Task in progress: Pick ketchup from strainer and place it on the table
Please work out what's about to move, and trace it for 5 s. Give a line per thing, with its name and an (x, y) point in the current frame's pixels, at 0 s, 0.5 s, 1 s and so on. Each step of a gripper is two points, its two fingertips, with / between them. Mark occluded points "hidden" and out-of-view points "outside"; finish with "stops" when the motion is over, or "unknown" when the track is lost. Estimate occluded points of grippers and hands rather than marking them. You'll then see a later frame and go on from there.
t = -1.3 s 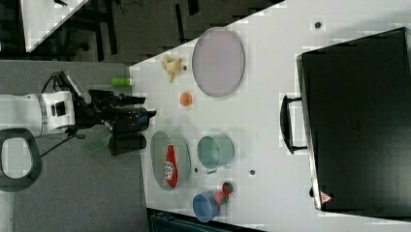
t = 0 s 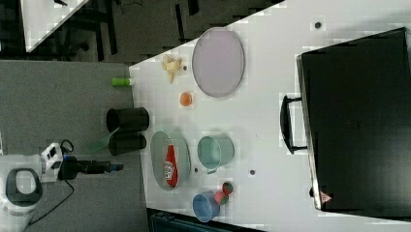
red ketchup bottle: (171, 165) (171, 165) (171, 165) (170, 164) (169, 164) (167, 163) (142, 158) (162, 137) (187, 115) (221, 125) (240, 130)
black robot gripper: (123, 167)/(118, 167) (143, 168)/(138, 167) (159, 168)/(155, 167) (171, 167)/(167, 166) (174, 168)/(169, 166) (172, 168)/(167, 166) (147, 163)/(142, 162) (167, 143)/(161, 143) (192, 122)/(184, 123) (226, 133)/(218, 133) (243, 143)/(238, 137)

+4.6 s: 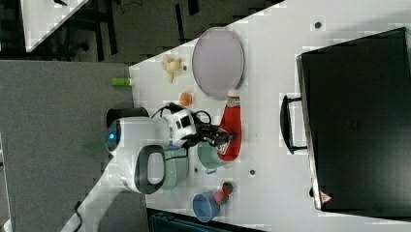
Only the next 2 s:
red ketchup bottle: (231, 128) (244, 130) (250, 131) stops
black robot gripper: (235, 137)/(227, 135) (247, 145)/(242, 137) (223, 145)/(217, 131) (173, 136)/(161, 117) (130, 129)/(114, 105)

